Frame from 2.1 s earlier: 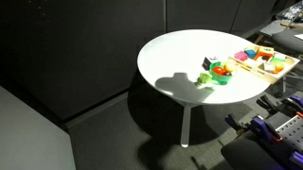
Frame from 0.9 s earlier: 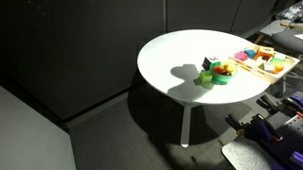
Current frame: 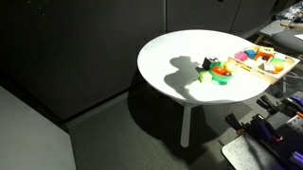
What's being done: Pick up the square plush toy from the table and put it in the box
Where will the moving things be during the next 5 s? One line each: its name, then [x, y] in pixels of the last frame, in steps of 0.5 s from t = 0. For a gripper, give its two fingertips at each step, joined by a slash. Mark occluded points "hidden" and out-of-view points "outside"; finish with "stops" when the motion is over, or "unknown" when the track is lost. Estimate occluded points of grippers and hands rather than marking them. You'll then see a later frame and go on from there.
gripper: outside/[222, 2] [230, 5]/[217, 10] [230, 8]/[216, 12] [229, 14]/[216, 18] [228, 24]/[214, 28] [227, 34]/[213, 38] [225, 42]/[212, 46] [222, 48]/[210, 53] [220, 53]/[209, 57] [219, 55]/[207, 60] [218, 56]/[207, 61]

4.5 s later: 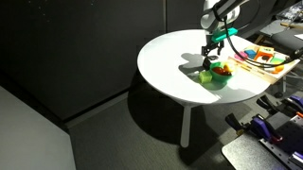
black patterned plush cube: [211, 63] [211, 63] [211, 63] [211, 61] [212, 56] [216, 52] [224, 47] [235, 43] [246, 38] [259, 40] [273, 41]
gripper: [218, 55]/[207, 60] [218, 56]/[207, 61] [216, 57]/[208, 61] [214, 56]/[210, 58] [213, 51]/[211, 53] [217, 48]/[214, 50] [225, 43]/[223, 44] [236, 37]/[234, 38] [249, 34]/[247, 35] [266, 32]/[263, 34] [279, 34]/[276, 35]

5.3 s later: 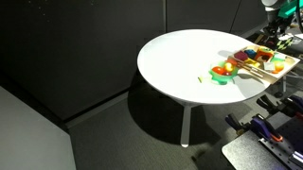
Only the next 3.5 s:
black patterned plush cube: [282, 42] [272, 50] [264, 57] stops
gripper: [283, 36]/[276, 39] [286, 31]/[271, 40] [278, 26]/[263, 34] [264, 27]/[251, 33] [256, 32]/[245, 37] [262, 33]/[249, 38] [273, 27]/[260, 33] [277, 23]/[265, 30]

